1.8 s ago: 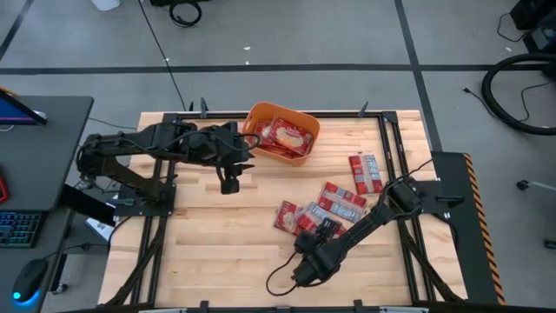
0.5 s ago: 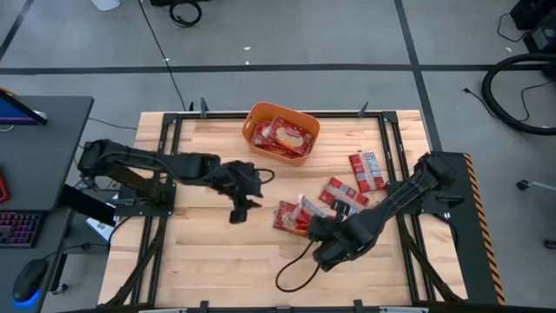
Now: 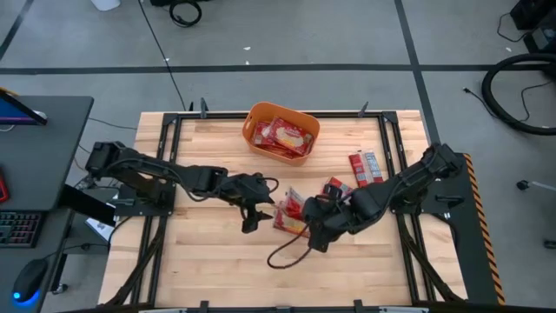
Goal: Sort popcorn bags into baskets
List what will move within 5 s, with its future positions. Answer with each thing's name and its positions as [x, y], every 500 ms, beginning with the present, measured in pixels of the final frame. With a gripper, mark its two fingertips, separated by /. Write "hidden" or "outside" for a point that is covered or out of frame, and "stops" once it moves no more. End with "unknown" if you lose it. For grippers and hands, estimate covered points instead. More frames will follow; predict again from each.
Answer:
red popcorn bag: [295, 209] [287, 206] [285, 203] [281, 205] [273, 192] [269, 155] [273, 140] [277, 139] [281, 138] stops
red popcorn bag: [301, 206] [292, 203] [291, 200] [292, 200] [297, 202] [301, 203] [301, 204] [301, 205] [301, 205] [303, 203] [306, 199]
robot's left gripper: [275, 203]/[274, 218] [280, 206]/[280, 218] [284, 203]/[283, 211] [275, 208]/[275, 209] [262, 195]/[262, 197] [262, 149]/[262, 150] [275, 137]/[276, 137] [275, 131]/[277, 131] [270, 119]/[277, 121] [278, 102]/[284, 108] [276, 144]/[275, 154]
robot's right gripper: [309, 218]/[309, 218] [301, 217]/[301, 217] [298, 210]/[298, 210] [303, 211]/[303, 210] [313, 209]/[313, 209] [315, 213]/[315, 213] [314, 215]/[314, 215] [315, 216]/[315, 216] [315, 216]/[315, 215] [312, 210]/[312, 210] [311, 199]/[311, 198]

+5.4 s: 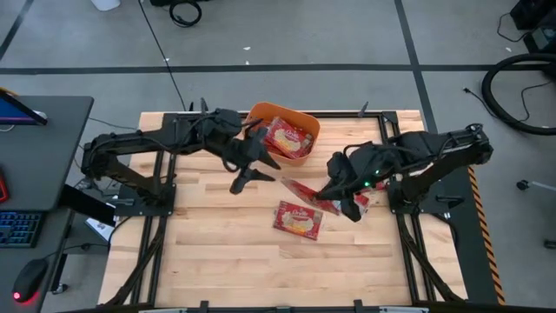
red popcorn bag: [309, 196] [297, 191] [290, 181] [292, 159] [293, 137] [293, 131] [291, 136] stops
red and blue popcorn bag: [345, 199] [345, 199] [345, 199] [345, 199] [345, 199] [345, 199] [345, 199] [345, 199] [345, 199] [345, 199] [335, 204]
robot's left gripper: [280, 168]/[275, 179] [280, 180]/[275, 191] [279, 183]/[278, 186] [277, 165]/[277, 167] [288, 142]/[289, 143] [280, 131]/[281, 132] [269, 126]/[277, 128] [269, 153]/[271, 163] [268, 180]/[267, 191] [255, 179]/[255, 191] [244, 185]/[243, 197]
robot's right gripper: [317, 198]/[317, 198] [308, 194]/[308, 193] [302, 180]/[302, 179] [318, 156]/[319, 149] [338, 147]/[340, 139] [337, 168]/[338, 159] [334, 181]/[335, 172] [339, 195]/[342, 187] [343, 205]/[347, 198] [347, 211]/[353, 205] [337, 211]/[342, 206]

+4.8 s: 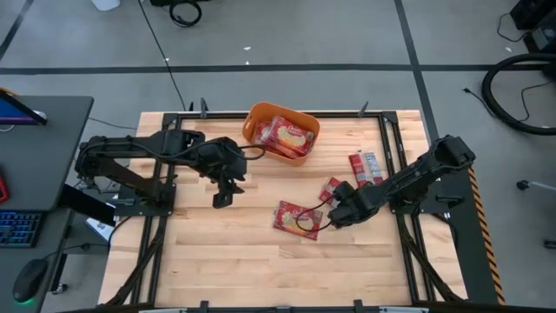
red popcorn bag: [298, 220] [281, 224] [265, 227] [265, 227] [266, 227] [271, 224] [271, 226] [274, 223] [279, 218] [281, 216] [283, 216]
red and blue popcorn bag: [344, 199] [320, 211] [298, 222] [298, 222] [298, 222] [299, 222] [295, 224] stops
robot's left gripper: [244, 181]/[244, 193] [241, 194]/[239, 206] [247, 216]/[242, 228] [251, 228]/[250, 239] [256, 227]/[257, 237] [265, 225]/[267, 234] [270, 222]/[272, 231] [252, 233]/[253, 241] [267, 229]/[268, 237] [269, 223]/[272, 230] [272, 223]/[274, 231]
robot's right gripper: [345, 205]/[351, 200] [299, 225]/[302, 219] [305, 223]/[308, 218] [311, 217]/[317, 212] [306, 215]/[313, 208] [306, 217]/[312, 211] [298, 220]/[304, 214] [302, 224]/[309, 217] [299, 227]/[304, 221] [295, 218]/[300, 214] [284, 224]/[289, 221]

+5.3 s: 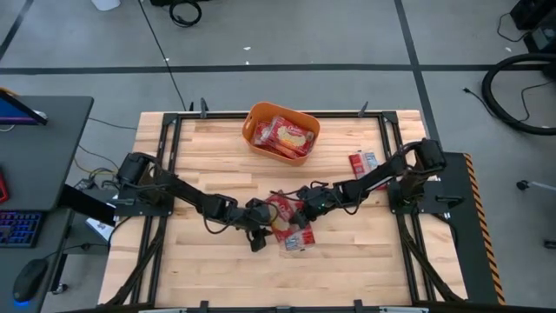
red popcorn bag: [284, 216] [283, 211] [284, 179] [288, 143] [283, 133] [282, 135] [282, 138] stops
robot's left gripper: [272, 226]/[274, 234] [267, 224]/[267, 232] [260, 197]/[261, 205] [263, 192]/[264, 200] [263, 190]/[265, 197] [262, 175]/[263, 182] [260, 160]/[261, 168] [265, 164]/[265, 173] stops
robot's right gripper: [288, 222]/[290, 220] [292, 216]/[292, 216] [295, 184]/[295, 183] [297, 145]/[298, 144] [293, 133]/[294, 132] [294, 127]/[297, 122] [293, 132]/[298, 126] [313, 162]/[320, 154] [353, 175]/[361, 170] stops

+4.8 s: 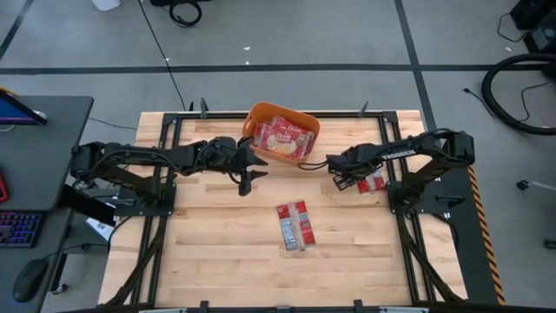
red and blue popcorn bag: [367, 172] [363, 174] [346, 179] [324, 190] [324, 190] [324, 190] [321, 194] [316, 201] [313, 202] [311, 199] [309, 198]
robot's left gripper: [268, 164]/[269, 173] [268, 164]/[269, 173] [267, 167]/[267, 176] [268, 180]/[267, 191] [269, 191]/[268, 203] [269, 204]/[268, 215] [282, 226]/[283, 237] [288, 223]/[290, 234] [284, 232]/[286, 242] [274, 240]/[276, 251] [275, 230]/[277, 241]
robot's right gripper: [351, 178]/[360, 174] [353, 177]/[356, 175] [336, 184]/[337, 184] [318, 190]/[318, 190] [326, 190]/[330, 185] [328, 184]/[334, 177] [326, 192]/[331, 185] [319, 215]/[321, 208] [318, 208]/[323, 198] [318, 233]/[318, 221] [307, 227]/[305, 215]

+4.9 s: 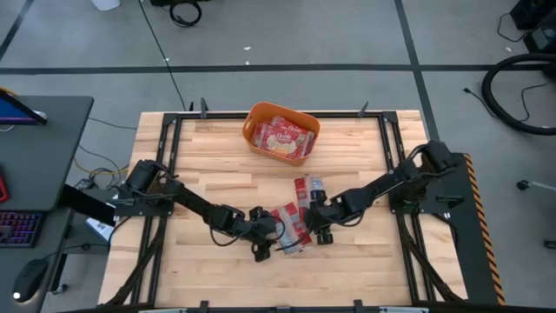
red and blue popcorn bag: [290, 228] [284, 228] [281, 226] [287, 226] [292, 226] [294, 226] [295, 226] [296, 226] [298, 222] [297, 196] [290, 141]
robot's left gripper: [275, 231]/[277, 242] [275, 229]/[277, 240] [275, 229]/[278, 240] [277, 229]/[280, 240] [278, 232]/[280, 243] [283, 226]/[280, 235] [283, 225]/[279, 233] [284, 226]/[280, 233] [286, 226]/[285, 227] [285, 204]/[284, 205] [278, 139]/[278, 140]
robot's right gripper: [310, 227]/[308, 215] [296, 227]/[294, 216] [285, 228]/[283, 216] [287, 226]/[286, 215] [300, 225]/[299, 214] [309, 210]/[310, 198] [310, 210]/[311, 199] [308, 210]/[310, 199] [314, 211]/[315, 199] [324, 187]/[327, 176] [324, 178]/[329, 167]

